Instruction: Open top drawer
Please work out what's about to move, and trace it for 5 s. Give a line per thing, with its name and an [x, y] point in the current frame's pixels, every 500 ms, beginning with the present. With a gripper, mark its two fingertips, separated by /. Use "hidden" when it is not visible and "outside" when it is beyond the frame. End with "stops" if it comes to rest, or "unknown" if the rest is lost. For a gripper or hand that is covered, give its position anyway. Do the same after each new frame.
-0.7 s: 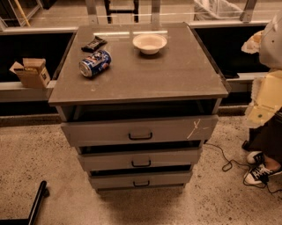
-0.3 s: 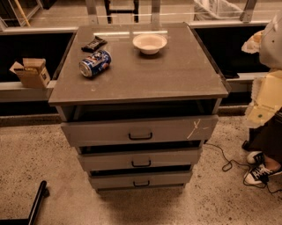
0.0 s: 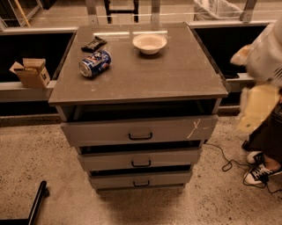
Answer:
gray drawer with black handle: [140, 123] [140, 123] [140, 123] [140, 123] [140, 123] [140, 123] [140, 123] [140, 125] [141, 132] [141, 140] [141, 141]
robot gripper with tan fingers: [232, 61]/[241, 133] [213, 90]/[226, 155] [202, 102]/[215, 163] [194, 106]/[205, 163] [184, 109]/[190, 162] [175, 112]/[179, 159] [171, 113]/[175, 153] [169, 119]/[173, 152] [171, 134]/[177, 161] [170, 141]/[180, 172] [171, 125]/[179, 158]

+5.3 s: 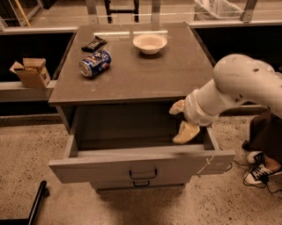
gray drawer with black handle: [141, 141] [141, 141] [141, 141] [142, 141] [142, 142] [142, 143] [143, 152] [143, 153] [143, 153] [143, 155] [143, 156]
robot gripper with tan fingers: [171, 111]/[176, 141] [164, 121]/[166, 124] [159, 134]/[161, 138] [157, 146]/[159, 150] [156, 149]/[159, 154] [155, 144]/[160, 156] [156, 127]/[167, 173] [159, 126]/[168, 173] [164, 128]/[172, 174] [170, 121]/[180, 170] [178, 104]/[190, 156]

